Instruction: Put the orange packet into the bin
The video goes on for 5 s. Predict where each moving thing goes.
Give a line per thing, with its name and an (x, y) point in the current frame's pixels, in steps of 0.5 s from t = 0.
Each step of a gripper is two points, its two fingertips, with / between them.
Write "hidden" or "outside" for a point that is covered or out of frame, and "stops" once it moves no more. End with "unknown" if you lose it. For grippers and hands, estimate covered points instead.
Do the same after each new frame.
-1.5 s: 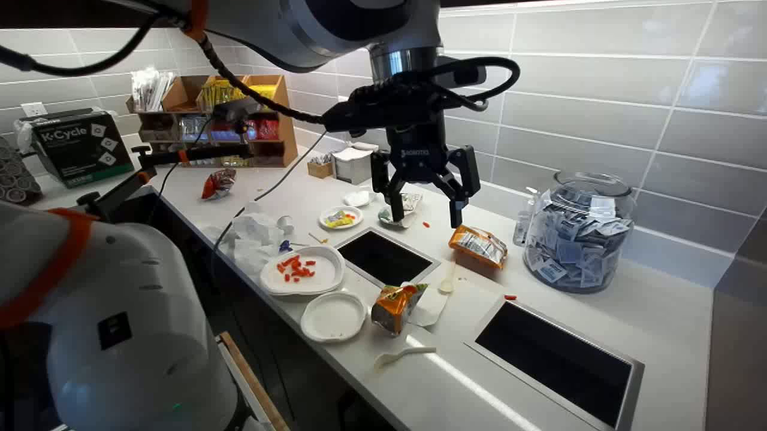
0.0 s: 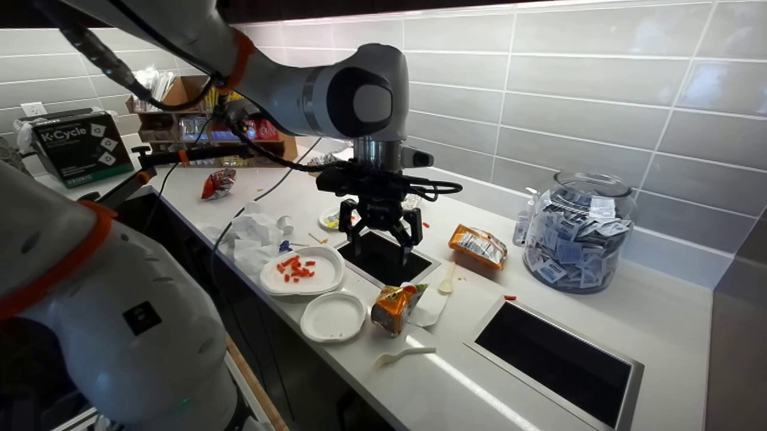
crumpled orange snack packet: (395, 306) (395, 306) (395, 306) (395, 306) (395, 306) (397, 307) (405, 310) (412, 301) (408, 280) (393, 249) (386, 232)
gripper: (402, 263)/(359, 255) (405, 262)/(361, 254) (409, 265)/(369, 260) (413, 272)/(375, 267) (411, 289)/(374, 283) (420, 296)/(383, 291) (419, 301)/(400, 298) (418, 291)/(418, 291) (416, 267)/(416, 267) (396, 236)/(396, 236) (391, 218)/(383, 217)

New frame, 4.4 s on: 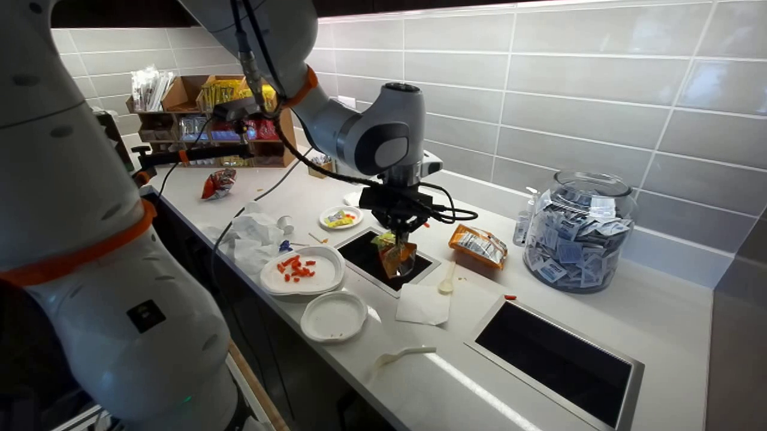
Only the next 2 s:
crumpled orange snack packet: (395, 255) (386, 232) hidden hidden hidden
gripper: (400, 242)/(399, 242) (389, 220)/(386, 219) (399, 215)/(378, 211) (405, 214)/(376, 205) (390, 206)/(362, 192)

